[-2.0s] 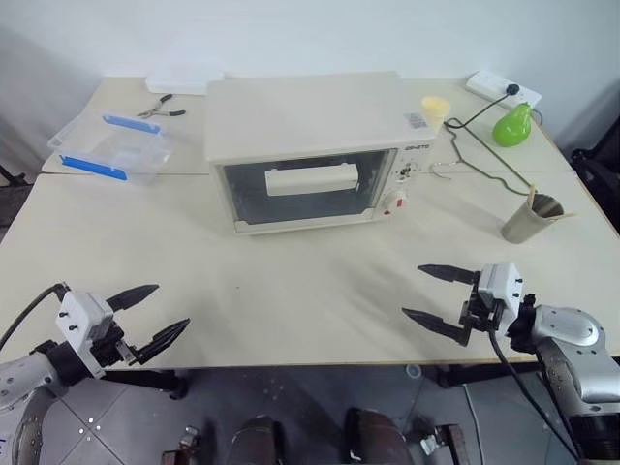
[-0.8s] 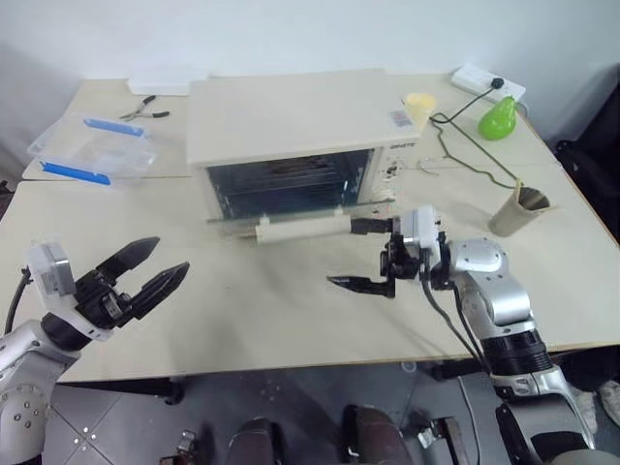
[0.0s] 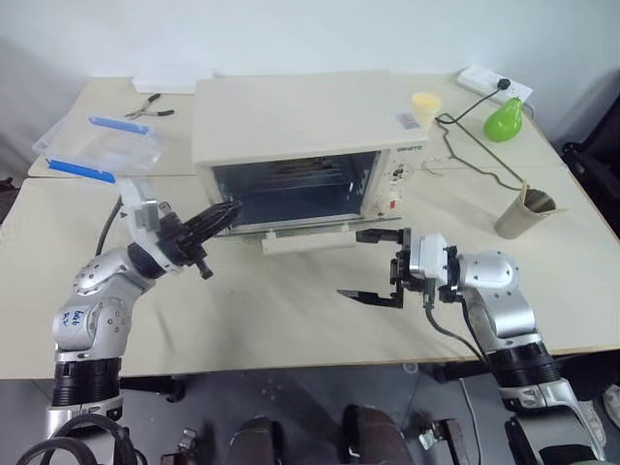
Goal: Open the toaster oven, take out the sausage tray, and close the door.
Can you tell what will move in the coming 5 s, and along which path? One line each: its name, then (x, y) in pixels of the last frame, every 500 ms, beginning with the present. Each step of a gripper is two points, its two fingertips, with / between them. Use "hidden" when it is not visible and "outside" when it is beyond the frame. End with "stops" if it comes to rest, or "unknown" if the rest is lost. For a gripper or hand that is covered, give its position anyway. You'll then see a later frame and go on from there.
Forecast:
glass toaster oven door: (304, 229) (302, 261) (307, 265) (298, 266) (296, 266) (294, 267) (291, 267) (290, 267) (290, 265) (298, 265) (303, 264)
metal baking tray: (294, 167) (294, 168) (299, 167) (287, 167) (284, 168) (283, 169) (281, 171) (279, 182) (281, 196) (295, 214) (296, 235)
red sausage: (300, 164) (299, 164) (304, 163) (293, 164) (290, 164) (288, 164) (286, 165) (282, 172) (279, 182) (293, 199) (288, 215)
left gripper: (237, 201)/(242, 204) (251, 257)/(254, 260) (238, 261)/(242, 264) (200, 238)/(232, 263) (197, 226)/(233, 254) (201, 212)/(236, 242) (205, 203)/(240, 233) (210, 193)/(244, 223) (213, 188)/(247, 218) (216, 191)/(247, 218) (200, 230)/(218, 241)
right gripper: (339, 236)/(336, 291) (453, 246)/(427, 287) (355, 175)/(334, 223) (312, 167)/(310, 181) (299, 173)/(301, 182) (296, 180)/(297, 186) (296, 185)/(297, 190) (298, 199)/(298, 204) (304, 220)/(304, 225) (319, 234)/(320, 240) (323, 255)/(325, 261)

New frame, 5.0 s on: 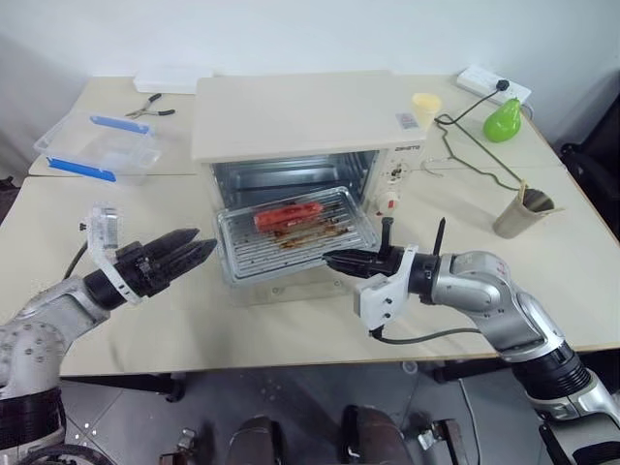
glass toaster oven door: (303, 264) (303, 264) (302, 264) (302, 264) (301, 264) (303, 264) (299, 254) (301, 220) (300, 192) (302, 191) (310, 190)
metal baking tray: (296, 235) (280, 239) (271, 242) (239, 273) (178, 294) (109, 281) (107, 283) (153, 302) (209, 325) (263, 309) (298, 294)
red sausage: (288, 215) (273, 216) (266, 221) (258, 295) (203, 298) (122, 283) (126, 285) (166, 308) (213, 334) (272, 336) (294, 309)
left gripper: (200, 230)/(218, 241) (234, 237)/(236, 241) (232, 254)/(232, 259) (201, 294)/(202, 299) (156, 324)/(159, 328) (108, 322)/(113, 326) (112, 317)/(117, 322) (147, 336)/(151, 340) (190, 357)/(193, 362) (219, 323)/(220, 328) (254, 301)/(254, 306)
right gripper: (323, 255)/(325, 261) (315, 255)/(317, 261) (308, 263)/(312, 269) (337, 210)/(330, 270) (396, 235)/(385, 271) (402, 267)/(402, 270) (372, 263)/(372, 266) (384, 240)/(384, 244) (397, 231)/(397, 233) (424, 251)/(414, 291) (460, 278)/(444, 327)

